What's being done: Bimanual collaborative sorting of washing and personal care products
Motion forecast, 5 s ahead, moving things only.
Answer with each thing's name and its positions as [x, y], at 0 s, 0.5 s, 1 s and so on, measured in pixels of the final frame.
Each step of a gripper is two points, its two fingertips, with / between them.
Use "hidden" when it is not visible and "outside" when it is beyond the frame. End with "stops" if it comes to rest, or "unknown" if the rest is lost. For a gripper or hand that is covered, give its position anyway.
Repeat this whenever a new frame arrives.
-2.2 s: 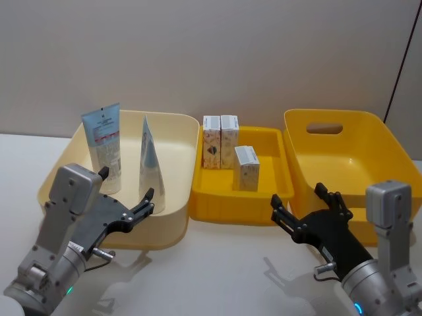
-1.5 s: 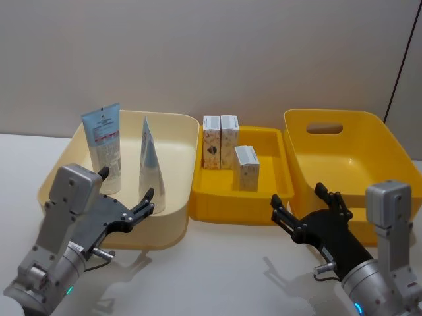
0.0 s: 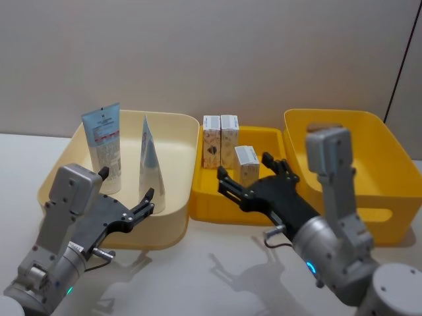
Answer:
robot's right gripper: [221, 173]/[264, 158] [220, 165]/[264, 152] [247, 156]/[291, 146] [246, 158]/[290, 148] [241, 163]/[283, 153] [234, 167]/[275, 157] [230, 170]/[270, 160] [227, 169]/[267, 160] [227, 174]/[265, 165] [226, 178]/[263, 169] [233, 178]/[254, 172]

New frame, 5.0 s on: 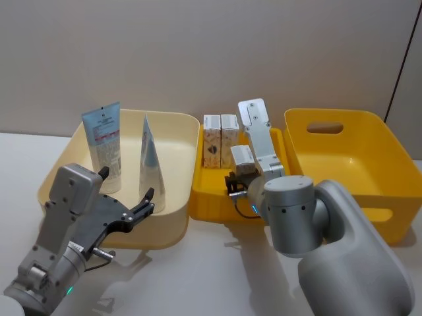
small white patterned carton: [243, 168] [243, 168] [238, 144] [246, 97] [284, 52] [330, 45] [339, 120] [351, 186] [366, 205] stops
robot's left gripper: [107, 165]/[150, 187] [107, 165]/[150, 187] [107, 165]/[150, 187] [107, 165]/[150, 187] [107, 165]/[150, 187] [107, 165]/[150, 187] [107, 165]/[150, 187] [107, 165]/[150, 187] [111, 158]/[155, 181] [135, 145]/[175, 170] [134, 146]/[172, 171]
robot's right gripper: [233, 178]/[254, 172] [235, 177]/[252, 173] [229, 158]/[246, 153] [229, 107]/[248, 104] [271, 54]/[291, 52] [319, 55]/[339, 53] [335, 85]/[359, 82] [334, 112]/[376, 106] [336, 119]/[378, 113] stops

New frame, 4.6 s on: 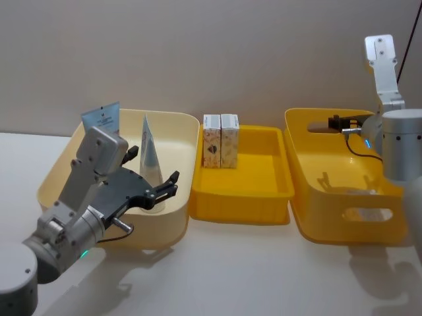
blue and white tube: [151, 167] [151, 167] [151, 167] [151, 167] [151, 167] [150, 166] [147, 165] [146, 165] [146, 165] [146, 165] [145, 160]
robot's left gripper: [137, 145]/[176, 170] [134, 146]/[171, 170] [136, 145]/[172, 167] [135, 143]/[171, 162] [134, 135]/[169, 153] [138, 132]/[167, 148] [146, 136]/[158, 142] stops

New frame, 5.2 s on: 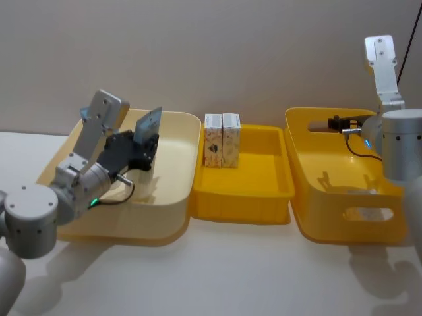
blue and white tube: [144, 157] [144, 107] [150, 43] [168, 27] [186, 11] [199, 2] [205, 3] [211, 5] [208, 7] [203, 9] [199, 10]
cream plastic bin: [120, 174] [115, 186] stops
robot's left gripper: [146, 127]/[155, 132] [146, 80]/[155, 86] [152, 13]/[162, 20] outside outside outside outside outside outside outside outside
robot's right gripper: [337, 122]/[379, 116] [337, 122]/[379, 116] [337, 122]/[379, 116] [331, 114]/[372, 108] [308, 99]/[349, 92] [285, 91]/[324, 80] [261, 80]/[299, 63] [229, 67]/[265, 38] [199, 57]/[231, 14] [195, 46]/outside [211, 51]/[243, 6]

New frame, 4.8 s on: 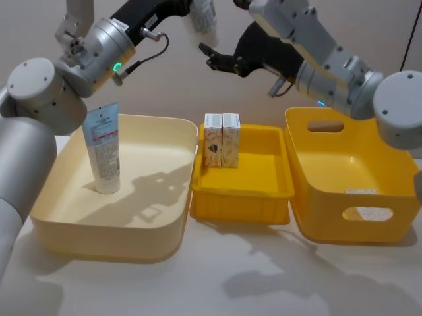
blue and white tube: [199, 9] [199, 12] [207, 11] [215, 8] [220, 7] [225, 7] stops
robot's right gripper: [206, 49]/[237, 2] [212, 54]/[245, 11] [207, 50]/[242, 14] [209, 43]/[246, 10] [205, 40]/[241, 9] [198, 34]/[234, 4] [199, 26]/[227, 2] [200, 22]/[223, 4] stops

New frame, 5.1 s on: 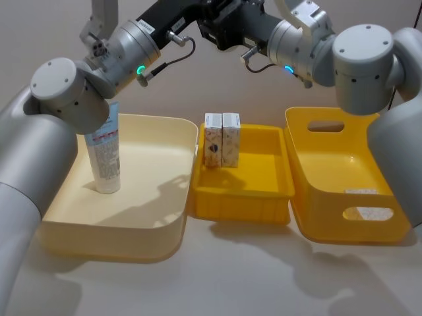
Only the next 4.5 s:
blue and white tube: [228, 7] [267, 6] [305, 10] [342, 32] [354, 52] [360, 72] [362, 86] [362, 98] [355, 111] [340, 132]
robot's right gripper: [202, 20]/[221, 4] [234, 20]/[254, 4] [286, 16]/[307, 2] [325, 33]/[348, 24] [341, 58]/[363, 51] [340, 67]/[372, 58] [337, 71]/[378, 59] [337, 72]/[378, 61] [329, 88]/[367, 76] [316, 111]/[351, 98]

